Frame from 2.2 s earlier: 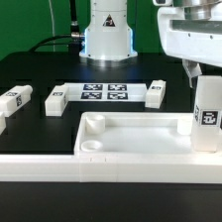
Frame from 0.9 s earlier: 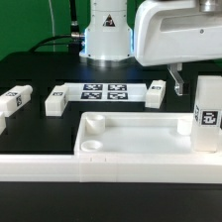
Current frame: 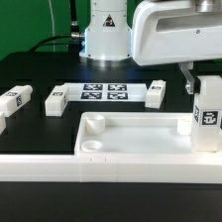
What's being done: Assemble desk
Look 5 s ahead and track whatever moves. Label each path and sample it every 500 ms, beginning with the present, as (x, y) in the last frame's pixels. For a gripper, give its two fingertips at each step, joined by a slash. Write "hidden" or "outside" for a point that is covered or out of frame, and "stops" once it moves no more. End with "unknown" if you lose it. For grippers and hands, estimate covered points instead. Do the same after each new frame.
gripper: (199, 92)/(220, 90) (199, 91)/(220, 92) (201, 90)/(220, 94) (209, 88)/(220, 93) (215, 89)/(220, 95) (204, 87)/outside (192, 90)/outside (188, 91)/outside (200, 93)/outside (201, 93)/outside (199, 91)/(220, 93)

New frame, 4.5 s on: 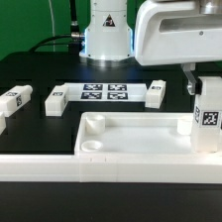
white desk leg: (208, 114) (207, 114) (206, 114) (207, 114) (207, 114) (207, 114) (207, 114) (207, 114) (207, 114) (205, 114) (196, 114)
white desk top: (148, 138) (148, 138) (148, 138) (148, 137) (148, 138) (148, 138) (148, 138) (148, 138) (148, 138) (146, 137) (139, 134)
gripper: (201, 93)/outside (199, 91)/(220, 93) (201, 90)/(220, 95) (207, 89)/(218, 94) (208, 88)/(220, 97) (199, 86)/outside (189, 87)/outside (188, 91)/outside (196, 92)/outside (199, 92)/(220, 91) (187, 90)/(210, 92)

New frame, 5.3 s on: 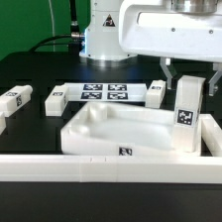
white desk leg: (188, 113) (194, 111) stops
gripper: (181, 89)/(203, 93) (171, 64)/(219, 66) (165, 56)/(212, 58) (157, 54)/(200, 55) (152, 53)/(193, 55) (140, 58)/(178, 59) (136, 67)/(171, 69) (134, 70)/(168, 73) (133, 76)/(166, 77) (135, 80)/(168, 81) (140, 82)/(171, 83)

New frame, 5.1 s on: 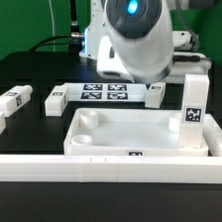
white desk leg: (155, 94) (155, 94) (155, 94) (156, 94) (151, 82) (148, 74) (138, 67) (137, 66) (121, 66) (103, 69) (80, 87)
gripper: (139, 81)/(170, 83) (140, 89)/(171, 91) (140, 91)/(170, 93) (149, 92)/(162, 93) (143, 80)/(157, 80) (140, 68)/(155, 68) (128, 62)/(144, 60) (127, 57)/(144, 54) (105, 46)/(124, 43) (93, 49)/(113, 48) (70, 67)/(90, 67)

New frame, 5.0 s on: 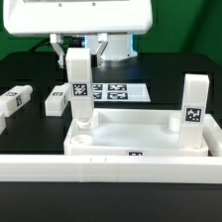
white desk leg: (194, 111) (194, 111) (194, 111) (194, 111) (194, 111) (194, 110) (194, 110) (193, 110) (192, 111) (190, 112) (189, 112)
white desk top: (136, 134) (136, 134) (136, 134) (136, 134) (136, 134) (136, 133) (136, 133) (136, 133) (134, 134) (132, 135) (131, 135)
white desk leg: (80, 87) (74, 87) (73, 89) (78, 93) (78, 97) (77, 100) (78, 100) (80, 100) (80, 103) (78, 106) (77, 106)
gripper: (70, 67)/(90, 67) (61, 67)/(82, 67) (63, 68)/(84, 68) (68, 69)/(90, 69) (67, 77)/(88, 78) (66, 78)/(88, 78) (67, 77)/(88, 78) (69, 76)/(90, 77) (71, 83)/(91, 84) (68, 84)/(89, 86) (65, 84)/(92, 86)

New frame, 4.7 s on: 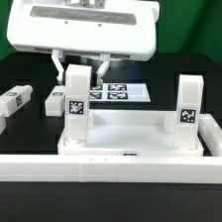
white desk leg: (189, 112) (189, 112) (189, 112) (189, 112) (189, 112) (189, 112) (189, 112) (189, 112) (196, 110) (200, 109) (202, 109)
white desk top: (131, 135) (131, 135) (131, 135) (131, 135) (131, 135) (131, 135) (131, 135) (131, 135) (138, 134) (142, 134) (144, 134)
white desk leg: (77, 106) (77, 106) (77, 106) (77, 106) (77, 106) (77, 106) (77, 106) (76, 106) (83, 106) (89, 106) (94, 107)
gripper: (68, 84)/(89, 86) (57, 84)/(99, 87) (51, 69)/(99, 73) (51, 63)/(100, 65) (60, 81)/(108, 77) (52, 85)/(100, 83) (49, 88)/(98, 86) (63, 87)/(85, 87) (69, 86)/(90, 88) (81, 85)/(97, 90) (91, 86)/(100, 92)

